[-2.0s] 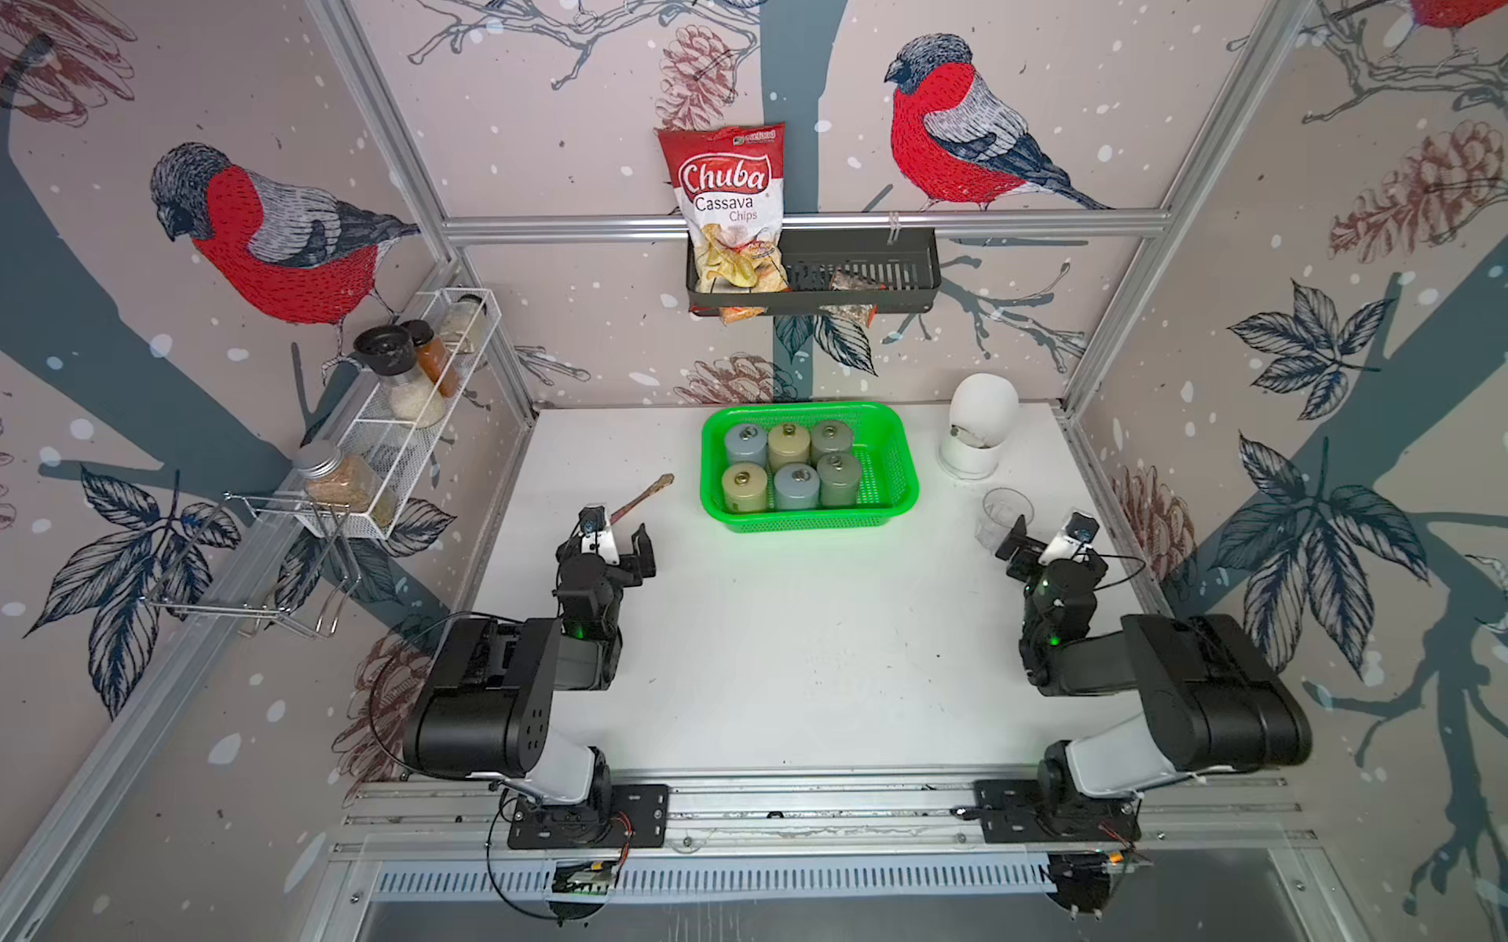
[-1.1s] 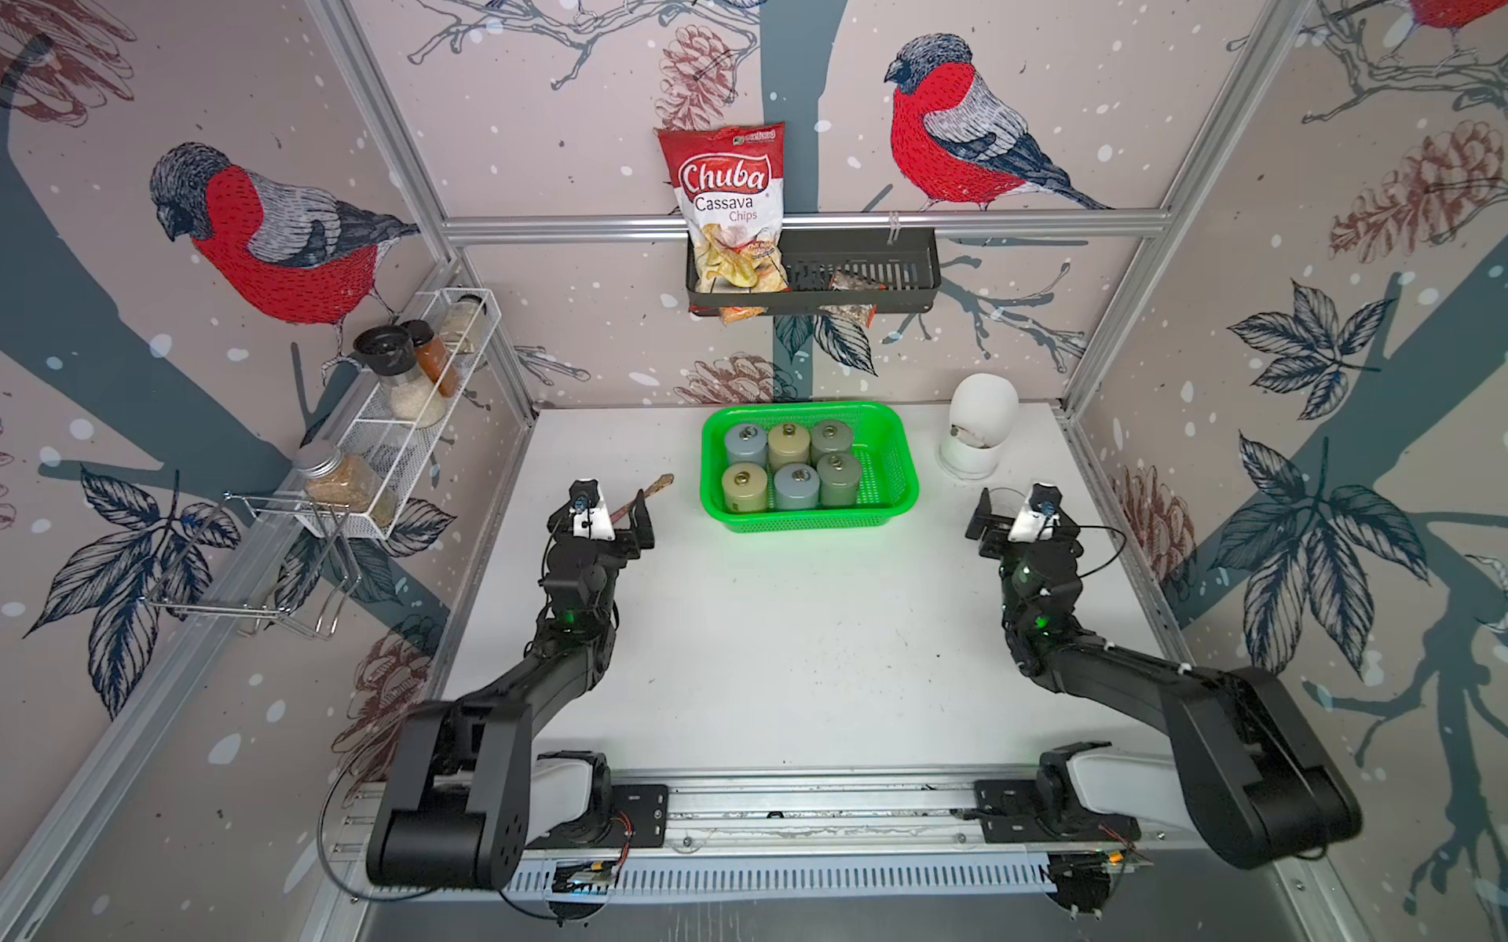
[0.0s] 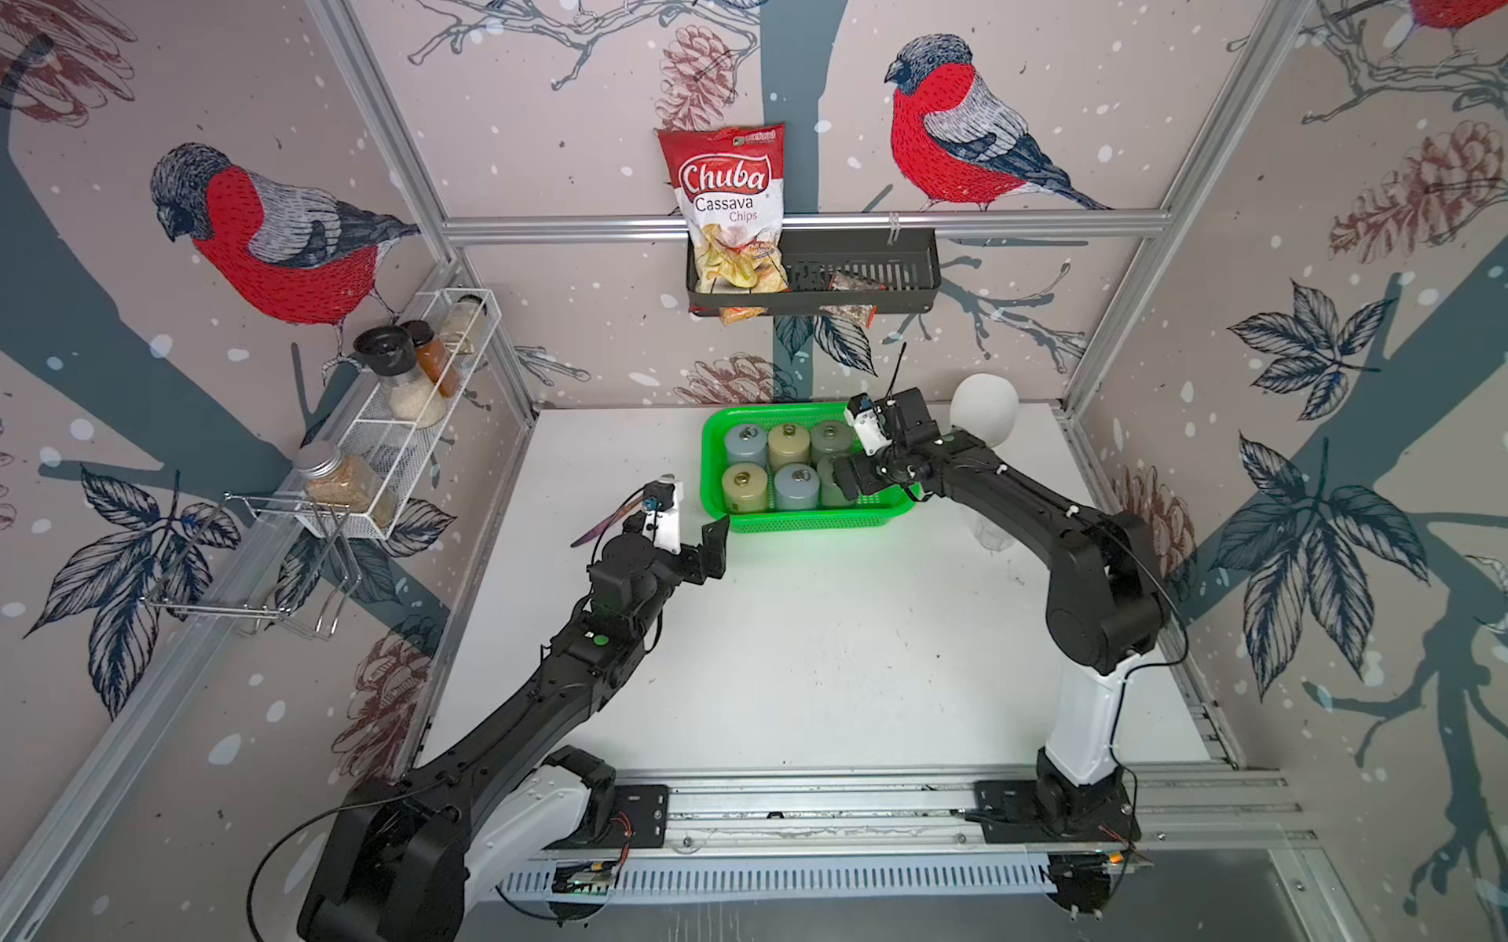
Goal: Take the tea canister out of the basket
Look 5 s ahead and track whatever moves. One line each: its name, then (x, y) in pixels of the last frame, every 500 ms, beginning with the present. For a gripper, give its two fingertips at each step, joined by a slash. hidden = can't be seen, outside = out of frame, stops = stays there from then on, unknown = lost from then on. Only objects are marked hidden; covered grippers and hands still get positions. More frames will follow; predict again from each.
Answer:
green tea canister: (839, 480) (839, 480) (838, 480) (836, 480) (840, 476) (837, 461) (792, 456) (735, 544) (735, 568) (742, 563) (745, 560)
robot's left gripper: (670, 506)/(727, 518) (670, 504)/(727, 517) (669, 502)/(727, 516) (671, 505)/(728, 518) (674, 506)/(731, 519) (677, 494)/(735, 510) (651, 489)/(713, 501) (624, 505)/(688, 507) stops
robot's right gripper: (835, 478)/(881, 458) (833, 497)/(872, 470) (816, 492)/(851, 465) (816, 488)/(844, 465) (820, 490)/(850, 467) (823, 461)/(859, 437) (762, 462)/(799, 426) (717, 559)/(747, 520) (715, 580)/(745, 544) (724, 569)/(756, 537) (722, 571)/(756, 537)

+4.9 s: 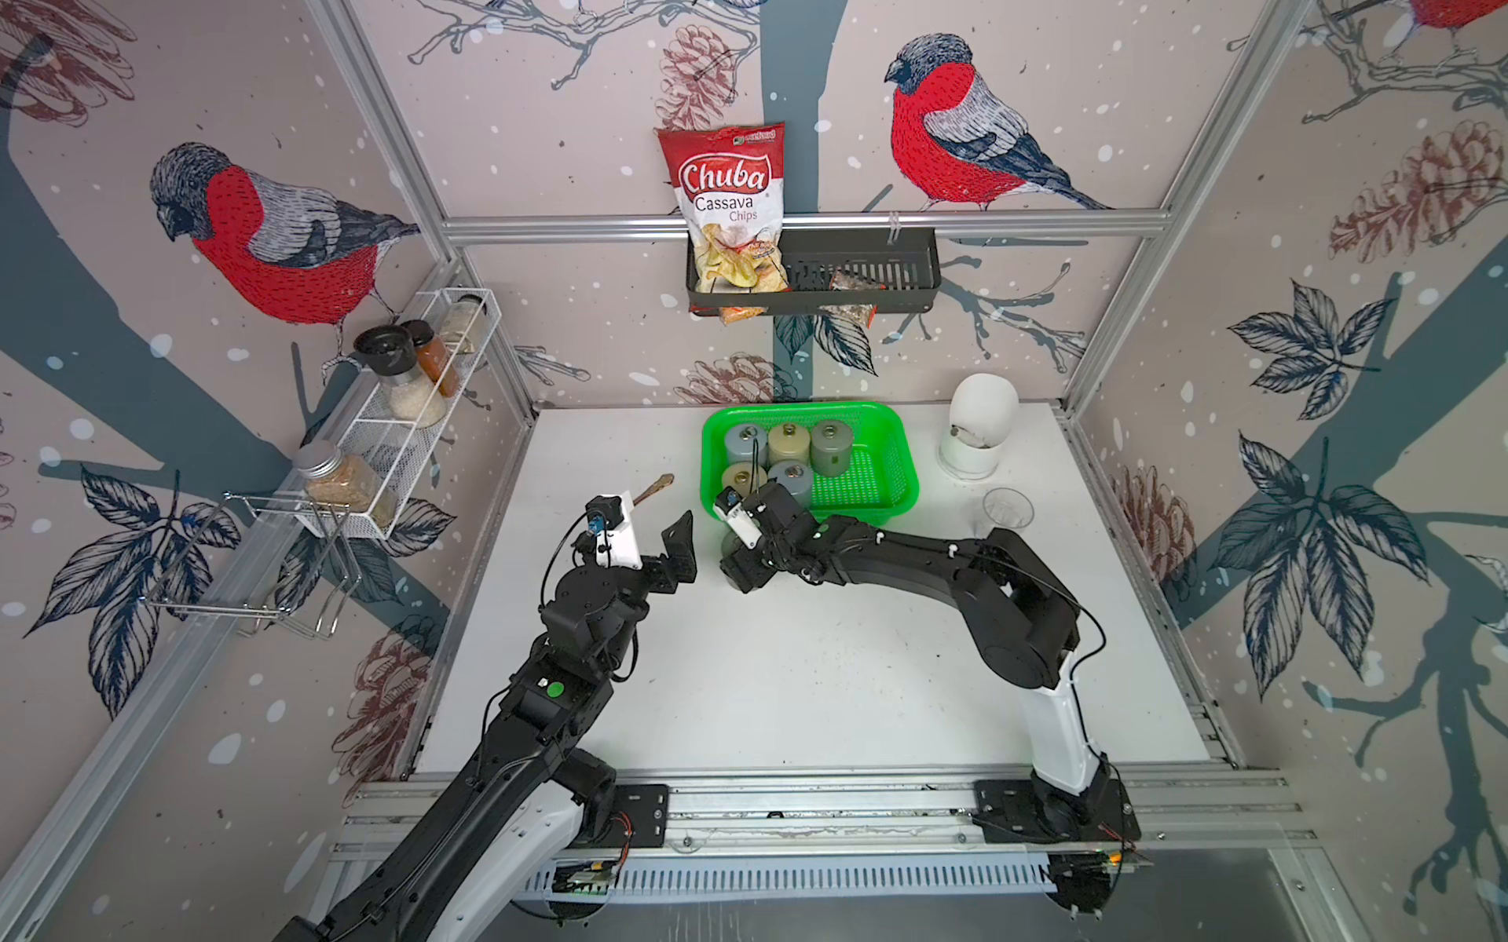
blue-grey tea canister: (789, 485) (789, 485) (789, 485) (789, 485) (789, 485) (789, 485) (789, 485) (789, 485) (789, 483) (789, 459) (790, 441)
robot's left gripper: (624, 511)/(688, 514) (624, 511)/(688, 514) (622, 510)/(685, 508) (668, 500)/(725, 505) stops
robot's right gripper: (723, 569)/(755, 537) (719, 573)/(756, 535) (732, 546)/(773, 509) (790, 468)/(836, 444) (780, 482)/(820, 456) (771, 496)/(809, 469) (768, 495)/(802, 471) (769, 493)/(801, 471) (772, 493)/(804, 471) (776, 471)/(811, 447) (769, 449)/(806, 419)

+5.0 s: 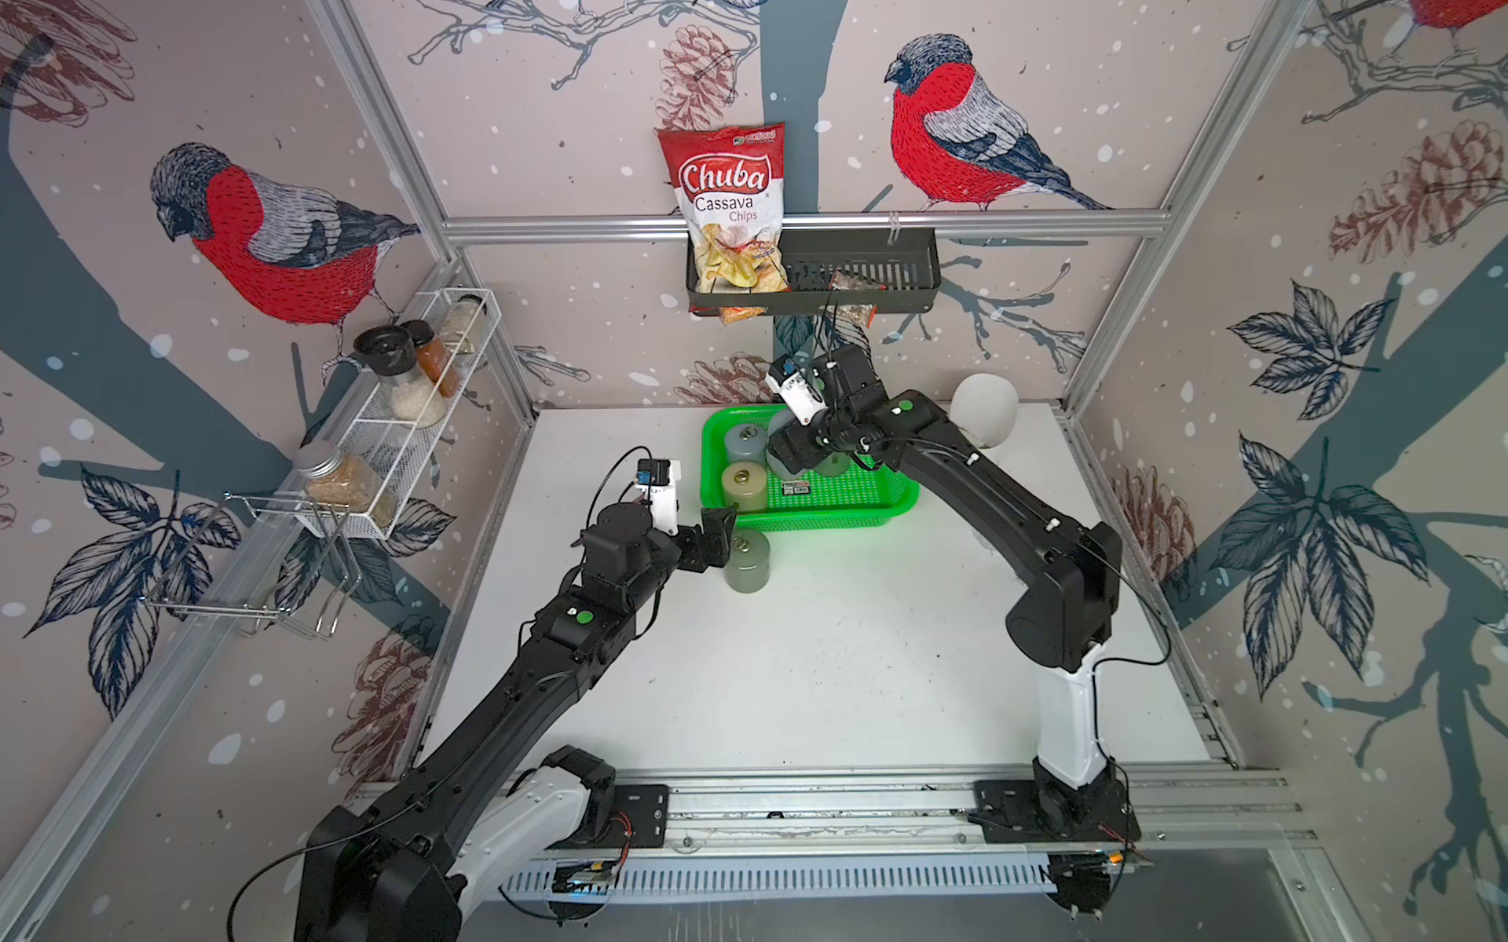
blue-grey tea canister: (789, 438) (804, 482) (812, 524) (806, 547) (800, 555) stops
robot's right gripper: (770, 448)/(807, 418) (778, 482)/(813, 445) (793, 538)/(827, 501) (790, 552)/(824, 519) (784, 561)/(816, 529) (780, 564)/(812, 533) (777, 569)/(809, 538) (775, 568)/(808, 537) (771, 571)/(808, 534) (773, 564)/(810, 526) (765, 511)/(806, 474)

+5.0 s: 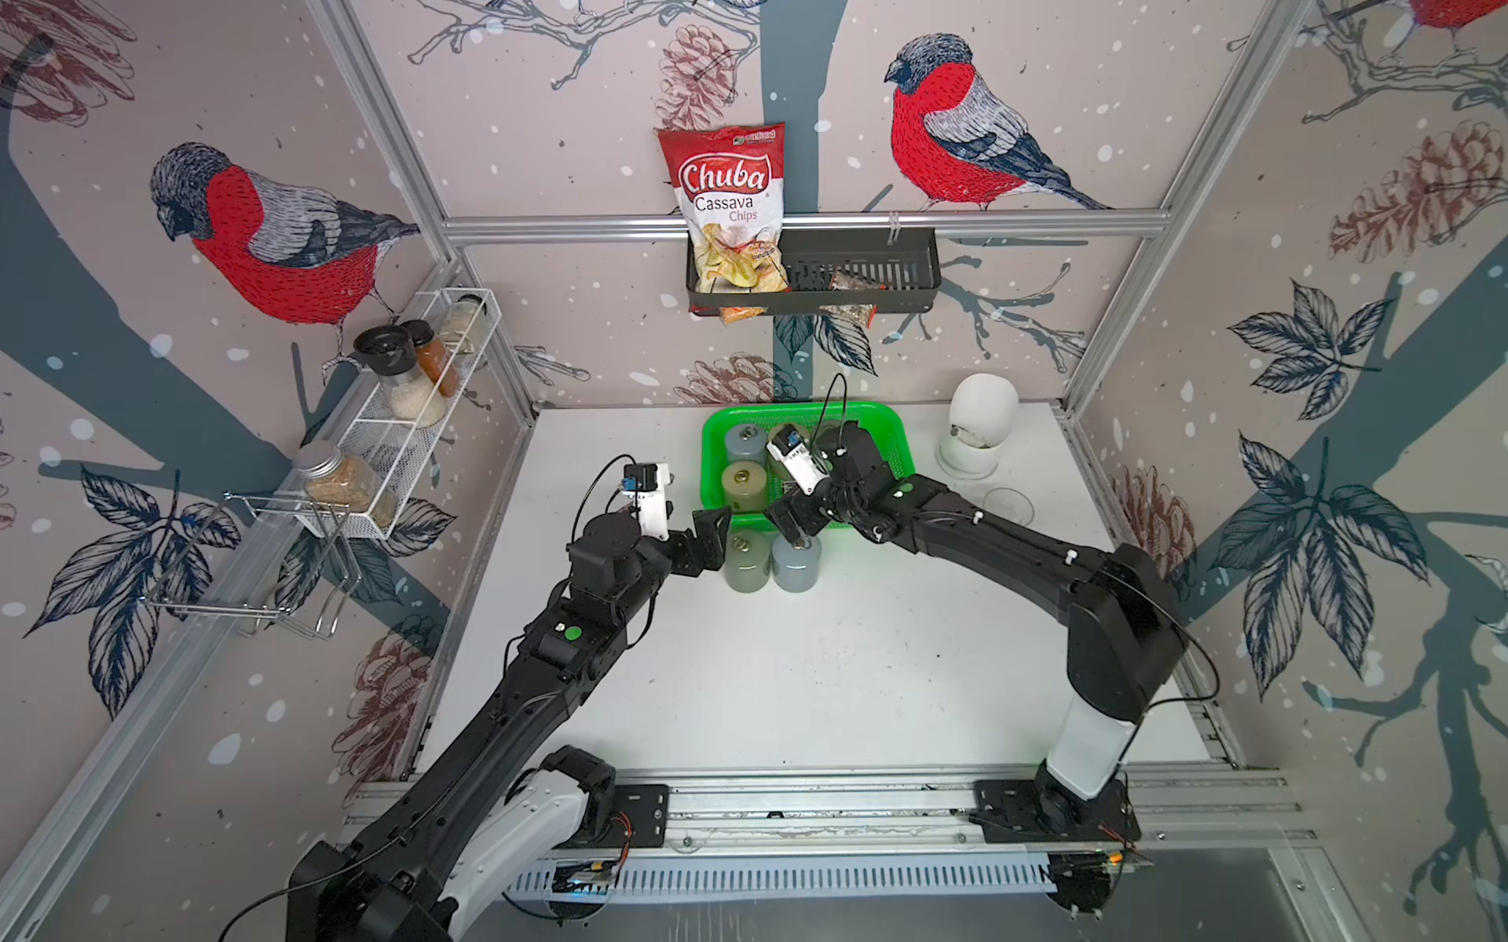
yellow tea canister: (745, 487) (745, 487) (745, 487) (745, 487) (745, 487) (746, 487) (749, 487) (759, 478) (797, 469) (858, 520) (862, 552)
robot's left gripper: (672, 504)/(728, 510) (669, 503)/(726, 508) (667, 502)/(724, 507) (666, 506)/(723, 511) (664, 507)/(721, 512) (662, 508)/(720, 513) (663, 507)/(720, 512) (662, 505)/(720, 511) (698, 502)/(753, 519) (772, 525)/(816, 561) (796, 527)/(837, 566)
robot's right gripper: (765, 511)/(806, 474) (742, 497)/(780, 463) (737, 497)/(774, 465) (729, 500)/(766, 469) (723, 496)/(756, 471) (726, 493)/(757, 469) (730, 495)/(762, 470) (740, 486)/(773, 460) (775, 475)/(812, 443) (840, 532)/(880, 504) (842, 559)/(881, 534)

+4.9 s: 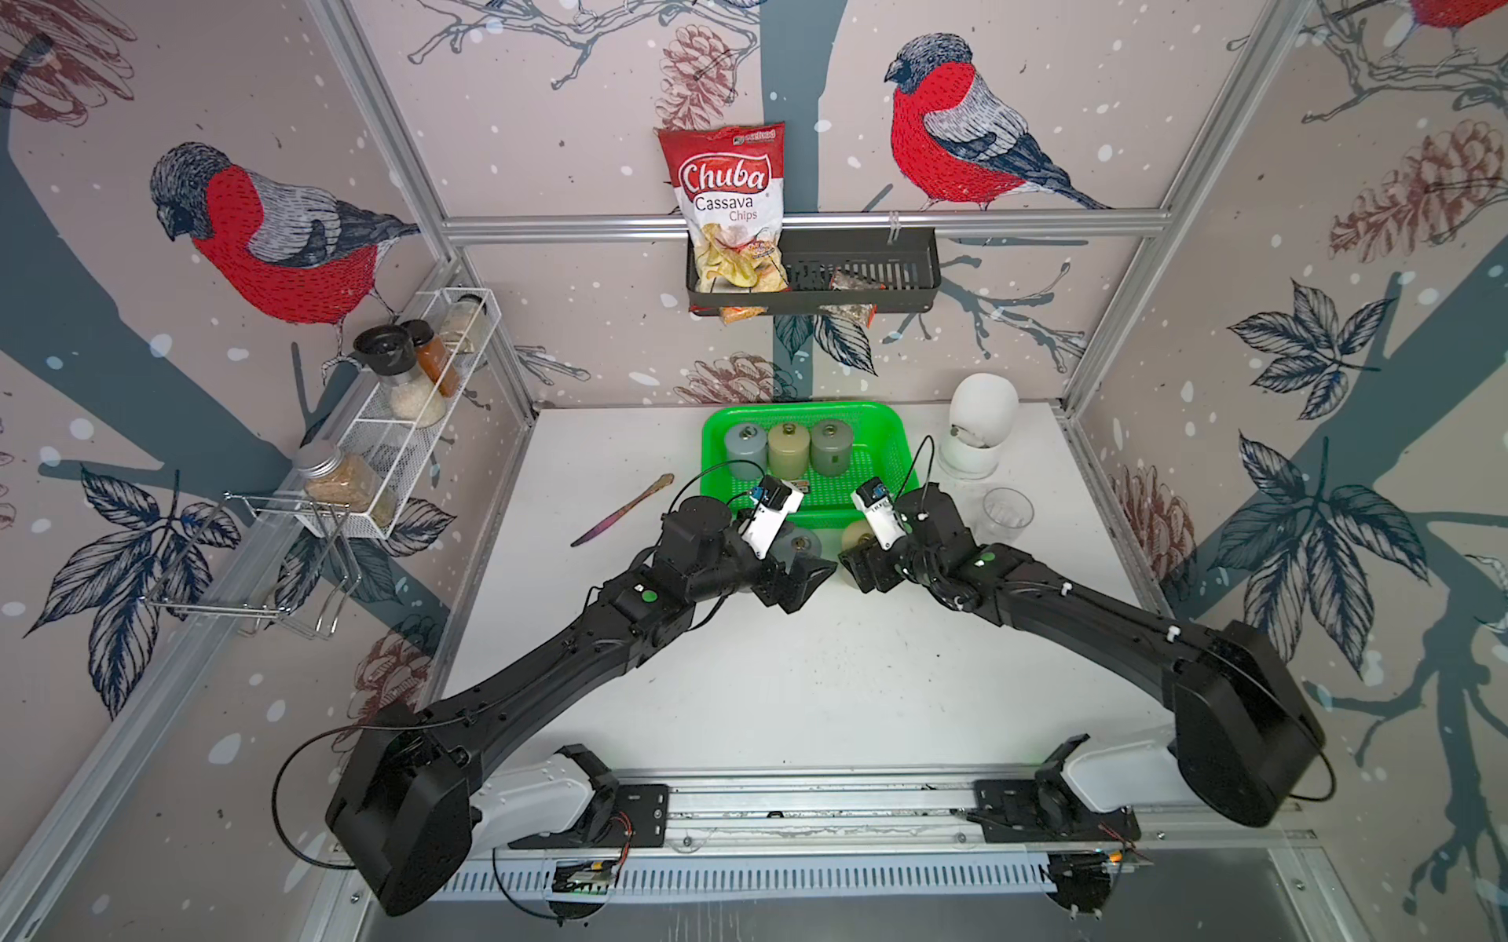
robot's left gripper: (794, 528)/(835, 566) (798, 528)/(839, 566) (799, 529)/(840, 566) (797, 529)/(838, 566) (796, 529)/(837, 566) (790, 527)/(833, 563) (741, 495)/(793, 512) (737, 491)/(790, 509) stops
robot's right gripper: (842, 557)/(882, 532) (836, 560)/(874, 536) (829, 561)/(866, 537) (825, 560)/(861, 536) (825, 559)/(862, 535) (820, 554)/(863, 526) (831, 509)/(877, 484) (817, 459)/(859, 433) (817, 458)/(854, 432) stops

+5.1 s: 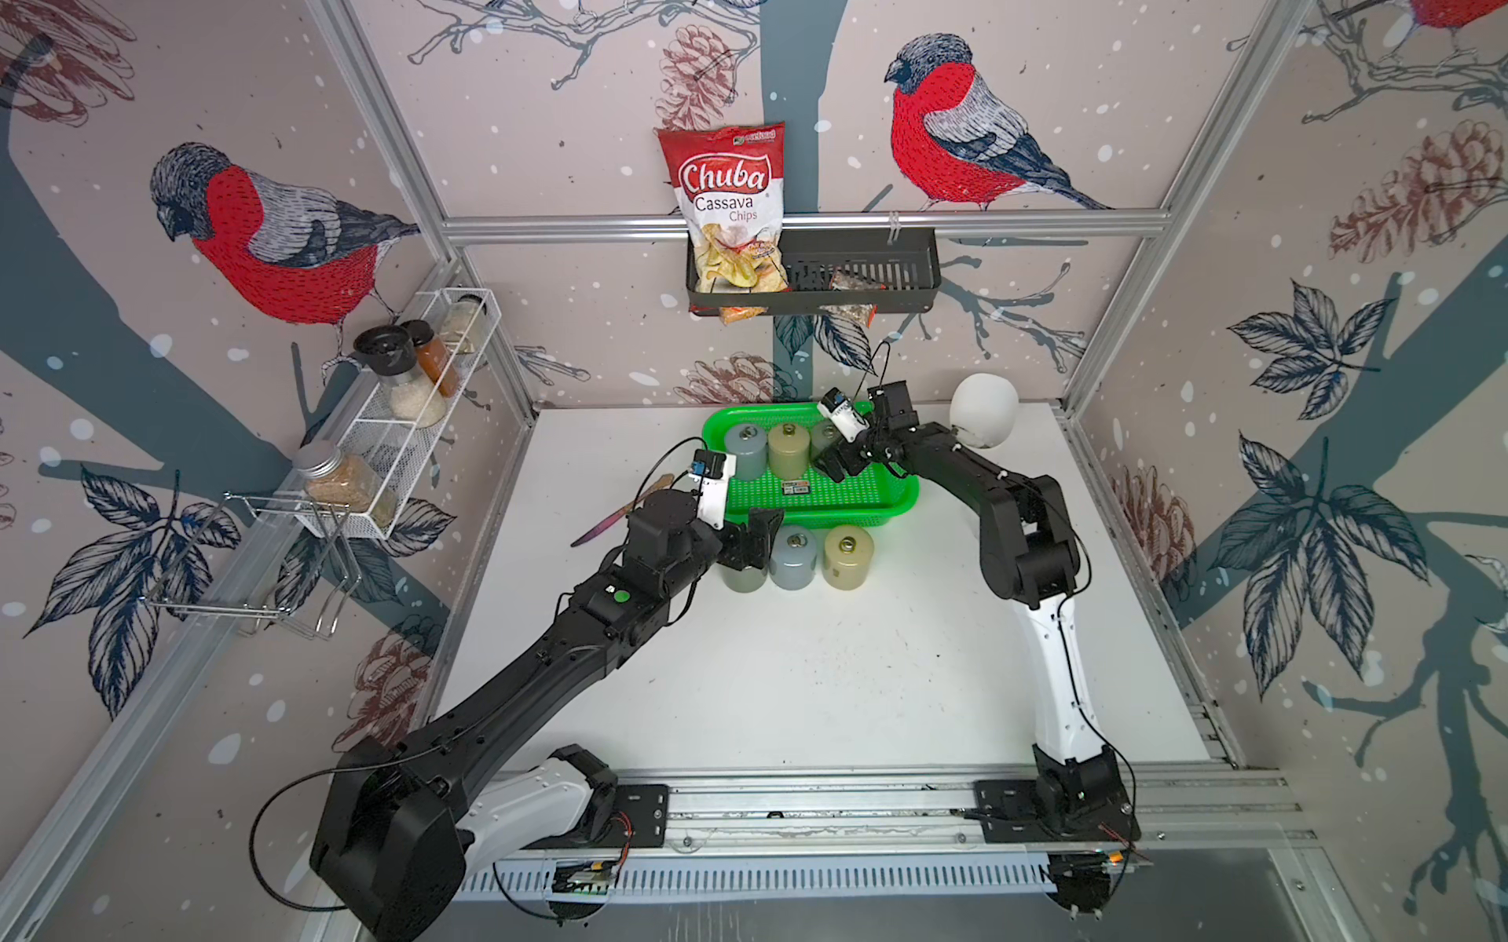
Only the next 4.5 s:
green tea canister: (832, 445) (830, 450) (829, 452) (839, 445) (846, 422) (893, 473) (918, 538) (907, 556) stops
robot's left gripper: (727, 496)/(781, 513) (727, 497)/(781, 514) (729, 494)/(783, 510) (732, 487)/(786, 504) (729, 481)/(781, 501) (787, 490)/(835, 520) (816, 508)/(861, 544) (808, 506)/(855, 542) stops
robot's right gripper: (813, 463)/(844, 435) (811, 467)/(838, 437) (811, 466)/(835, 439) (818, 456)/(846, 429) (823, 434)/(856, 404) (879, 482)/(923, 457) (898, 543)/(944, 530) (885, 558)/(930, 548) (877, 559)/(922, 548) (874, 550)/(919, 540)

